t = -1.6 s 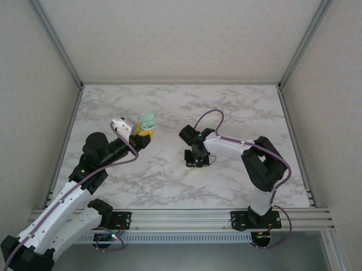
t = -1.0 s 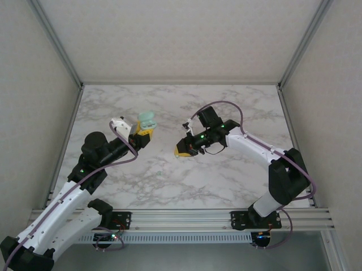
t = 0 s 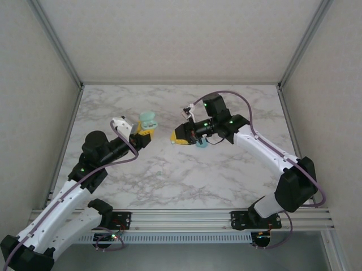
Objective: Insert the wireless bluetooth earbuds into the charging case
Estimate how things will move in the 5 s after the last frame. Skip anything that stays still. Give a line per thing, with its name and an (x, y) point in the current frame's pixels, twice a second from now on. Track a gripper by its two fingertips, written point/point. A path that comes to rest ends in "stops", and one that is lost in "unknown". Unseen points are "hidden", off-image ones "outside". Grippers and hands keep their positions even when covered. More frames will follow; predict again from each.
mint green charging case: (148, 120) (160, 122) (171, 124) (173, 123) (173, 123) (173, 123) (172, 123) (162, 122) (146, 122) (137, 121) (139, 121)
mint green earbud: (173, 142) (178, 135) (181, 128) (178, 127) (177, 128) (176, 128) (176, 127) (166, 126) (150, 124) (142, 123) (144, 123)
robot's left gripper: (145, 123)/(151, 128) (157, 125)/(162, 130) (168, 125)/(172, 131) (169, 125)/(173, 132) (169, 125)/(173, 132) (170, 125)/(173, 132) (169, 125)/(173, 132) (159, 120)/(164, 126) (138, 124)/(145, 129) (133, 124)/(139, 130) (135, 124)/(141, 130)
robot's right gripper: (171, 140)/(172, 141) (179, 131)/(180, 132) (179, 126)/(180, 127) (177, 124)/(177, 124) (175, 124)/(176, 124) (175, 124)/(177, 124) (175, 123)/(179, 123) (188, 120)/(193, 120) (163, 161)/(170, 159) (153, 173)/(160, 167) (156, 177)/(161, 171)

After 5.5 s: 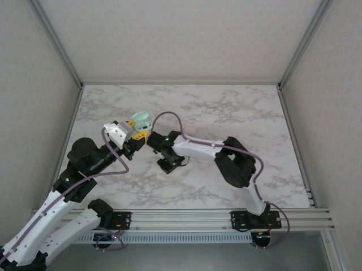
mint green charging case: (142, 121) (146, 120) (149, 120) (149, 120) (149, 119) (150, 119) (151, 119) (152, 119) (163, 118) (173, 118) (175, 119)
mint green earbud: (147, 124) (151, 124) (153, 123) (154, 122) (154, 122) (154, 122) (155, 122) (156, 122) (167, 122) (176, 121) hidden
mint green earbud: hidden hidden hidden hidden (198, 172) (198, 172) (199, 172) hidden hidden (181, 123) (178, 124)
robot's left gripper: (138, 124)/(145, 129) (144, 122)/(150, 128) (145, 122)/(151, 128) (145, 121)/(151, 127) (145, 121)/(151, 127) (145, 121)/(151, 127) (146, 122)/(152, 127) (148, 121)/(154, 127) (160, 120)/(165, 125) (171, 121)/(175, 127) (175, 122)/(179, 128)
robot's right gripper: (168, 171)/(172, 168) (200, 170)/(206, 170) (196, 171)/(204, 172) (191, 172)/(199, 173) (195, 170)/(202, 169) (194, 170)/(200, 170) (196, 171)/(200, 171) (193, 157)/(196, 157) (188, 125)/(189, 127) (178, 121)/(179, 122) (174, 122)/(176, 123)

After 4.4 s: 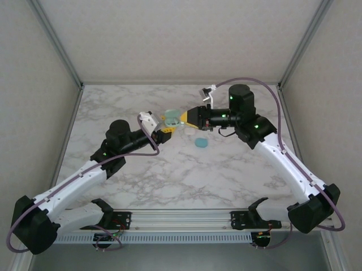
mint green charging case: (173, 118) (175, 119) (177, 120) (177, 120) (177, 120) (177, 120) (178, 120) (178, 120) (179, 121) stops
mint green earbud: (176, 121) hidden hidden hidden hidden hidden hidden (182, 123) (182, 125) (182, 127) hidden
mint green earbud: (182, 123) (179, 124) (175, 124) (175, 124) (175, 125) (175, 124) (175, 124) (175, 123) (176, 125) (176, 127) hidden
robot's left gripper: (169, 120)/(173, 126) (174, 122)/(179, 128) (175, 122)/(179, 128) (175, 122)/(179, 128) (175, 122)/(180, 128) (175, 122)/(180, 128) (175, 121)/(180, 127) (175, 121)/(180, 127) (175, 123)/(179, 129) stops
robot's right gripper: (181, 120)/(182, 121) (174, 122)/(176, 123) (172, 120)/(174, 121) (171, 120)/(174, 121) (172, 121)/(175, 122) (172, 120)/(176, 121) (173, 119)/(178, 121) (179, 115)/(184, 117) (203, 104)/(212, 107) (184, 106)/(192, 110) (183, 124)/(191, 128)

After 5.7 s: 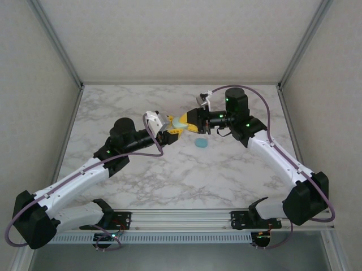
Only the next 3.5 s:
mint green charging case: (179, 123) (184, 141) (187, 156) stops
robot's left gripper: (178, 121)/(182, 128) (165, 123)/(179, 141) (140, 125)/(161, 135) (130, 125)/(152, 131) (93, 133)/(114, 129) (100, 133)/(120, 131) (103, 122)/(123, 120) (106, 133)/(125, 131)
robot's right gripper: (180, 123)/(181, 126) (186, 135)/(188, 137) (187, 156)/(190, 158) (193, 152)/(204, 157) (237, 137)/(256, 139) (233, 135)/(251, 135) (234, 133)/(252, 133) (234, 132)/(252, 133)

